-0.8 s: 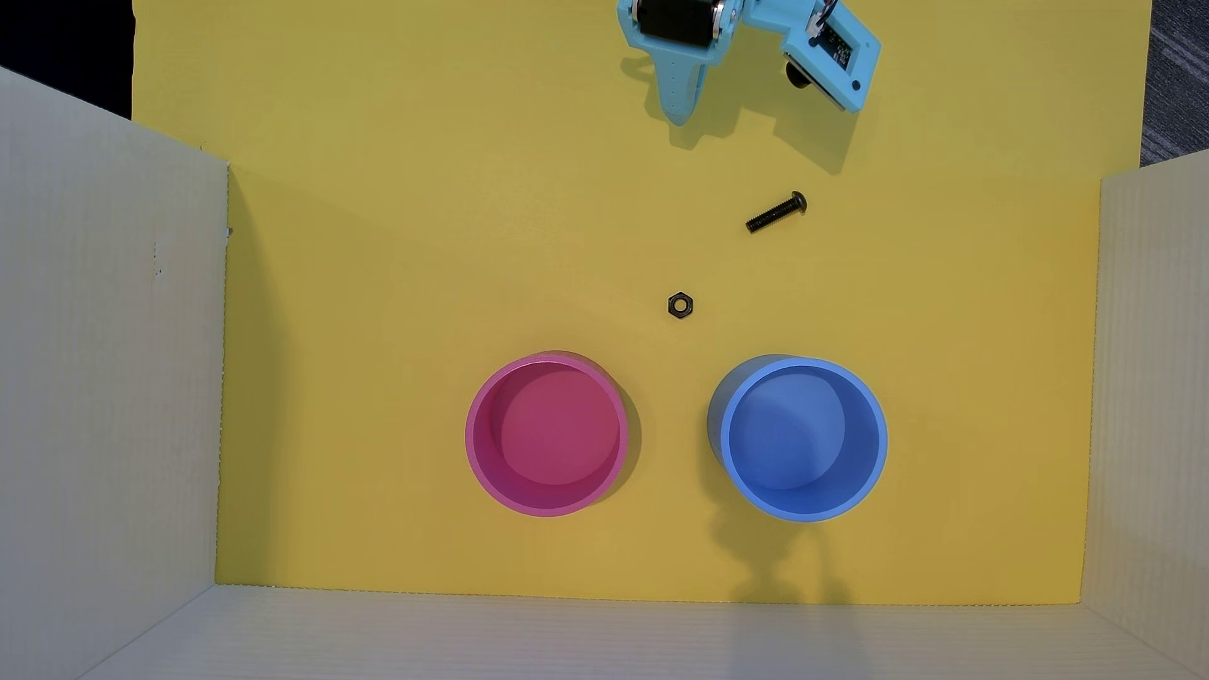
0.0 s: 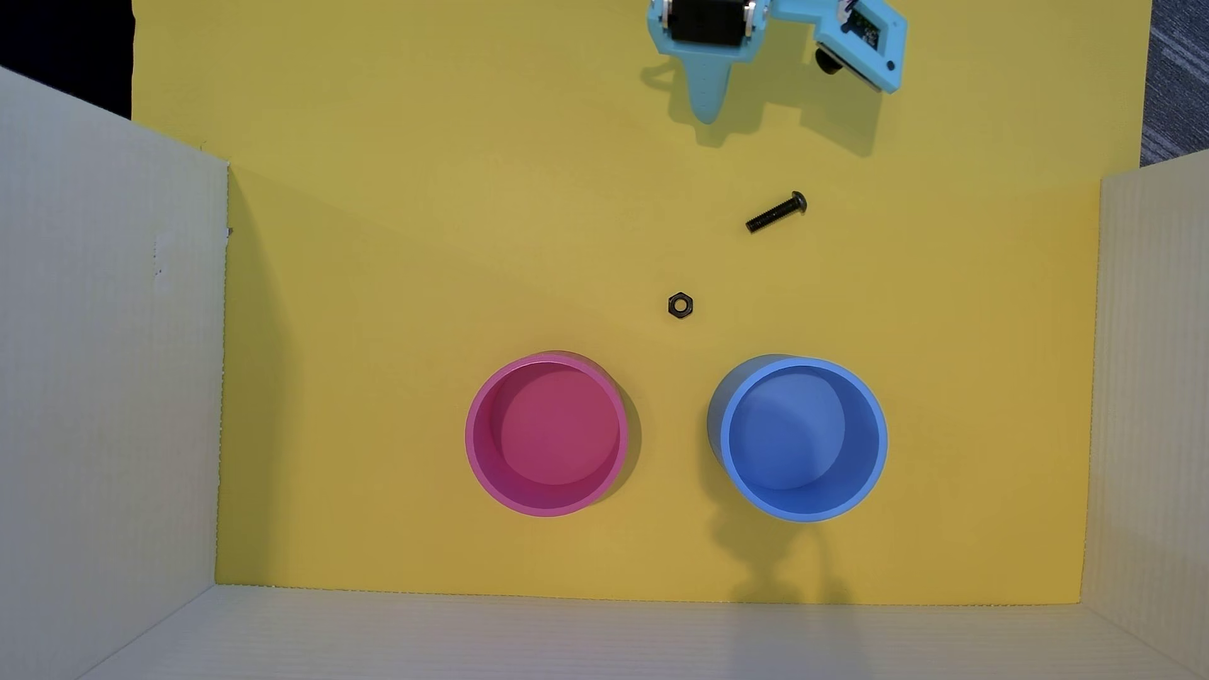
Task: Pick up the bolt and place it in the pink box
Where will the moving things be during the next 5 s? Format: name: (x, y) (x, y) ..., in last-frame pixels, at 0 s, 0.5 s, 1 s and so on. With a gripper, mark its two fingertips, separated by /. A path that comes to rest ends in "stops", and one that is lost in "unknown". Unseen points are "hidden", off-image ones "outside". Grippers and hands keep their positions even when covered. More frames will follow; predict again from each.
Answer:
black bolt: (776, 212) (776, 212) (776, 212) (776, 212) (776, 212) (776, 212) (776, 212) hidden hidden (625, 285) hidden
gripper: (705, 112)/(705, 113) (714, 135)/(714, 135) (785, 100)/(786, 100) (824, 113)/(824, 114) (811, 141)/(814, 146) (769, 156)/(781, 185) (767, 185)/(776, 214) (759, 187)/(768, 216) (753, 223)/(754, 228) (609, 291)/(609, 296) (575, 387)/(574, 393)

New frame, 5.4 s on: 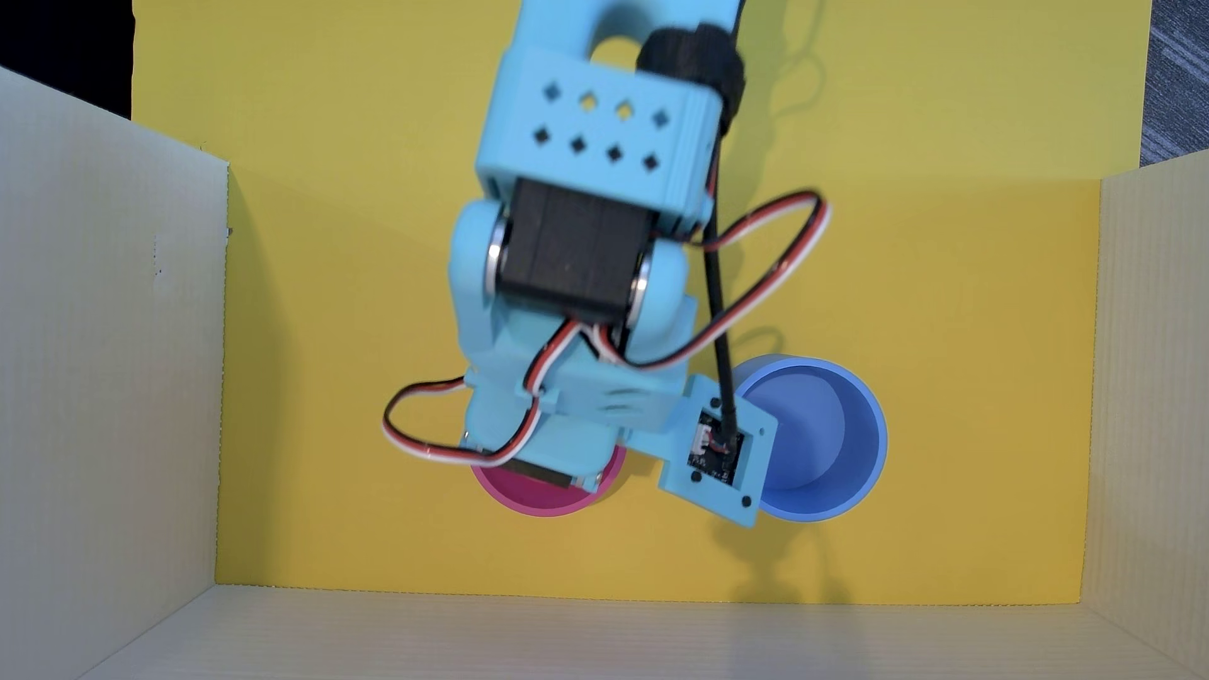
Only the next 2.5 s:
gripper: (569, 426)/(567, 431) (574, 400)/(570, 418) (642, 279)/(642, 280) (659, 177)/(659, 178) (725, 129)/(725, 130) (699, 105)/(699, 106)

